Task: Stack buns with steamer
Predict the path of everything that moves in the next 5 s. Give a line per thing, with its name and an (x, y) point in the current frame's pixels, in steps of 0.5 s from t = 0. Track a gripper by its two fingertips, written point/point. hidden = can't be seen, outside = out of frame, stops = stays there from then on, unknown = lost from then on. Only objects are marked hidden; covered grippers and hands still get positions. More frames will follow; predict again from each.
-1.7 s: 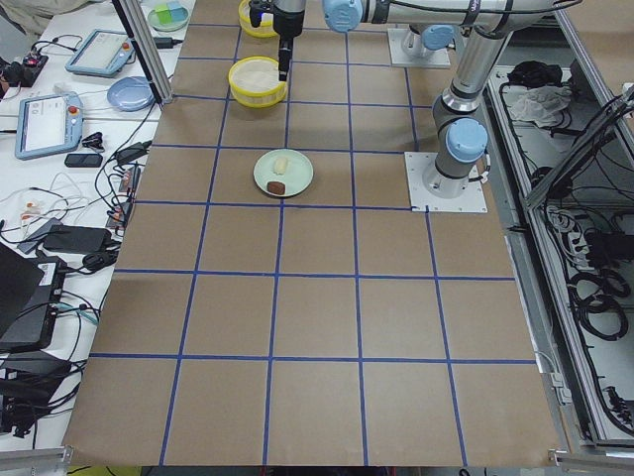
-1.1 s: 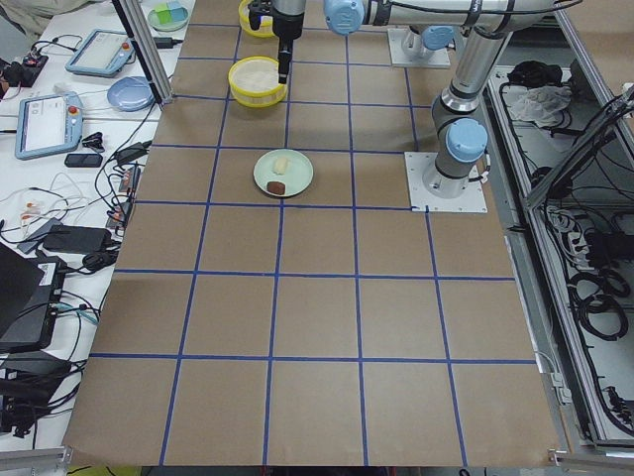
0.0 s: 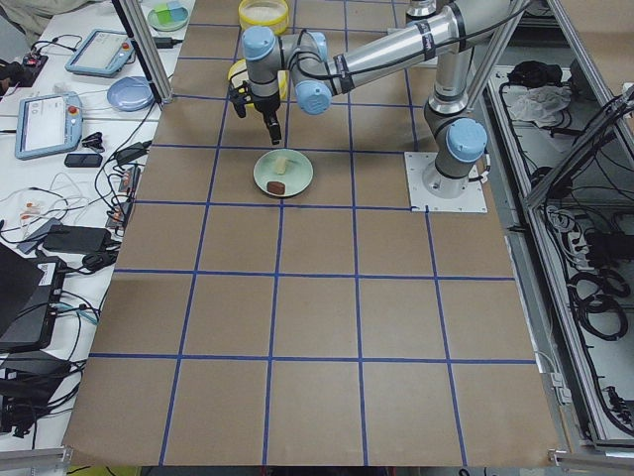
pale cream bun: (280, 165) (278, 165) (275, 165) (273, 165) (262, 122) (255, 89) hidden hidden hidden hidden hidden
yellow steamer tier: (263, 16) (263, 16) (263, 16) (263, 16) (263, 16) (263, 14) (263, 9) (262, 5) (260, 5) (259, 13) (258, 32)
robot's left gripper: (276, 144)/(268, 124) (284, 162)/(274, 144) (285, 169)/(278, 157) (274, 165)/(272, 162) (256, 129)/(255, 127) (253, 83)/(252, 82) (259, 73)/(258, 72) (265, 86)/(261, 79) (256, 82)/(245, 60) (245, 105)/(239, 81) (254, 154)/(258, 134)
robot's right gripper: outside outside (267, 1)/outside (268, 8)/outside (269, 9)/(270, 3) (270, 7)/(270, 6) (269, 2)/(269, 1) outside outside (263, 10)/(263, 9) (267, 37)/(268, 35)

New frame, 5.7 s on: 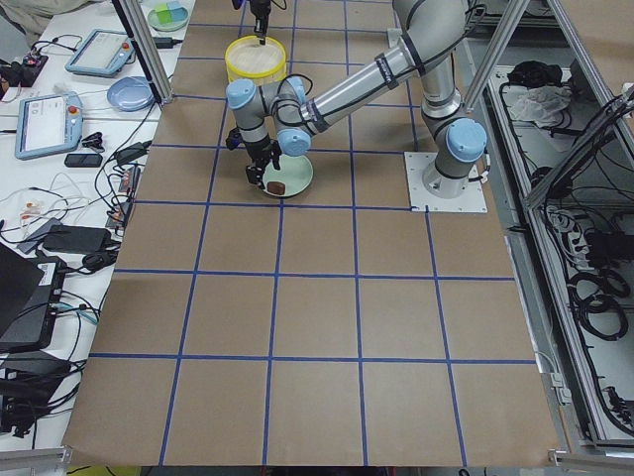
brown bun: (275, 187) (276, 188) (277, 188) (269, 183) (262, 178) (253, 148) (244, 98) (247, 82) (252, 70) hidden hidden
robot's left gripper: (264, 188)/(278, 171) (269, 192)/(282, 175) (275, 193)/(281, 185) (272, 191)/(275, 188) (261, 183)/(262, 182) (251, 153)/(251, 151) (243, 100)/(242, 98) (244, 68)/(243, 66) (250, 68)/(249, 66) (255, 74)/(249, 63) (257, 74)/(244, 52)
robot's right gripper: (266, 48)/(266, 47) (269, 52)/(269, 51) (267, 52)/(267, 51) (266, 54)/(267, 53) (264, 54)/(266, 52) (260, 41)/(265, 30) outside outside outside stops

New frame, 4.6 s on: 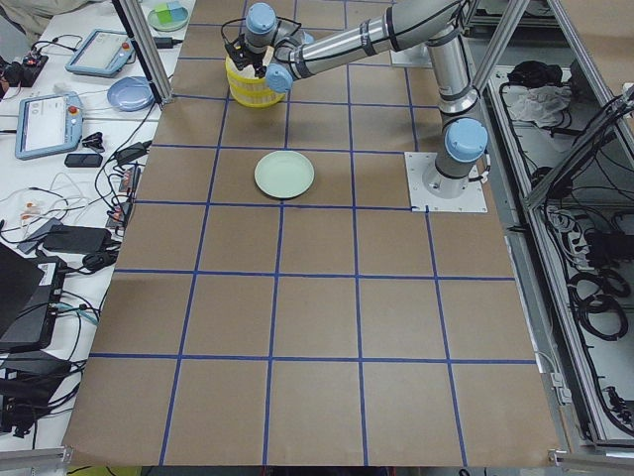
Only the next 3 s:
robot's left gripper: (256, 76)/(247, 60) (257, 74)/(244, 52) (250, 85)/(239, 62) (252, 115)/(248, 94) (269, 107)/(268, 88) (284, 96)/(282, 77) (277, 74)/(280, 52)

